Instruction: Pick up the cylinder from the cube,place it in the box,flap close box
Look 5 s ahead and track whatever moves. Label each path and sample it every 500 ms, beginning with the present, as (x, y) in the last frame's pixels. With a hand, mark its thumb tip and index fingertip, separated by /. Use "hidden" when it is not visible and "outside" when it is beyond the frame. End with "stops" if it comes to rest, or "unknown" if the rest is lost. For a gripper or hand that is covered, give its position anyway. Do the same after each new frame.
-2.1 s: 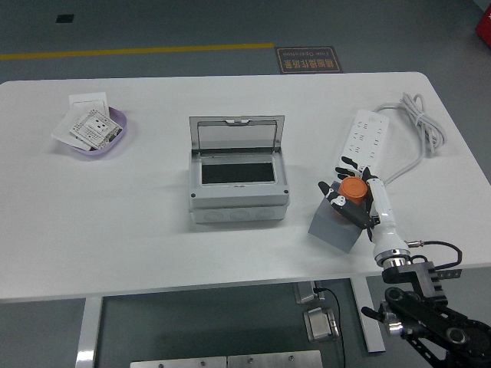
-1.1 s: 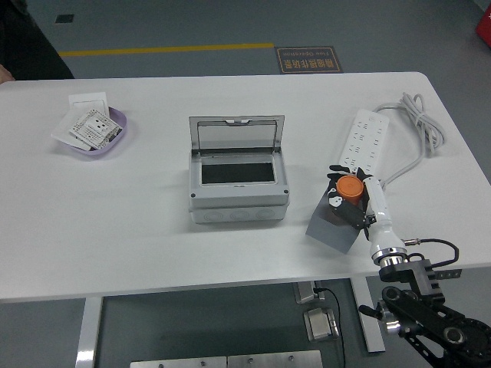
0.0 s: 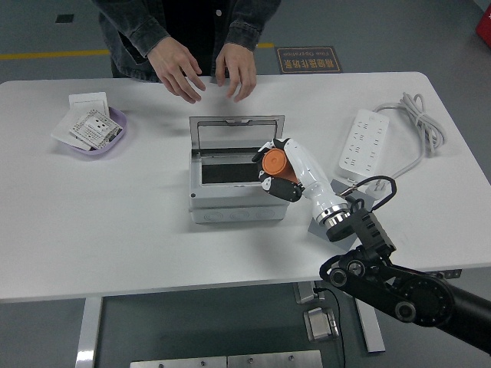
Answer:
orange cylinder: (280, 166) (254, 160) (240, 159) (240, 159) (242, 173) (233, 174) (233, 173) (232, 180) (236, 182) stops
black and white robot hand: (261, 175)/(253, 159) (237, 170)/(229, 158) (225, 172)/(216, 159) (226, 172)/(216, 160) (206, 178)/(217, 151) (211, 167)/(227, 139) (223, 134)/(241, 103) (223, 106)/(243, 80) (211, 117)/(232, 98) (212, 134)/(232, 113) (218, 146)/(238, 124)
human hand on the left: (200, 73)/(204, 89) (217, 102)/(217, 123) (216, 110)/(216, 134) (216, 108)/(215, 130) (217, 108)/(215, 127) (216, 109)/(214, 127) (213, 150)/(225, 183) (169, 120)/(171, 132) (217, 110)/(219, 135) (216, 112)/(216, 133) (217, 110)/(216, 130)
human hand on the right: (220, 84)/(229, 97) (239, 110)/(244, 132) (236, 112)/(242, 133) (236, 110)/(242, 133) (237, 110)/(242, 133) (238, 110)/(242, 135) (239, 110)/(243, 133) (237, 115)/(242, 143) (238, 115)/(242, 144) (238, 111)/(242, 138) (239, 110)/(242, 136)

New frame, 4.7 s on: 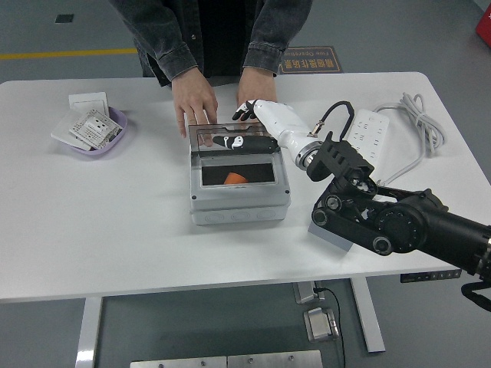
black and white robot hand: (213, 140)/(233, 118) (221, 151)/(240, 128) (226, 162)/(246, 138) (228, 169)/(248, 147) (230, 172)/(249, 149) (229, 178)/(245, 157) (234, 179)/(250, 161) (241, 186)/(255, 169) (288, 160)/(291, 148) (346, 141)/(333, 128) (412, 114)/(374, 107)
human hand on the left: (216, 110)/(216, 130) (218, 110)/(217, 130) (220, 111)/(218, 130) (195, 80)/(194, 95) (106, 35)/(103, 47) (76, 41)/(83, 44) outside outside outside outside outside
human hand on the right: (238, 110)/(242, 135) (239, 111)/(242, 136) (240, 112)/(242, 138) (235, 113)/(242, 141) (229, 117)/(242, 144) (229, 117)/(242, 146) (230, 119)/(242, 146) (214, 116)/(242, 146) outside outside outside

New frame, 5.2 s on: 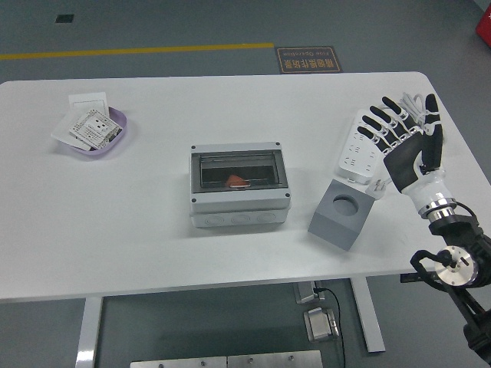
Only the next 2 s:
black and white robot hand: (431, 96)/(384, 99) (472, 87)/(410, 83) (482, 81)/(419, 75) (487, 81)/(426, 76) (489, 84)/(430, 78)

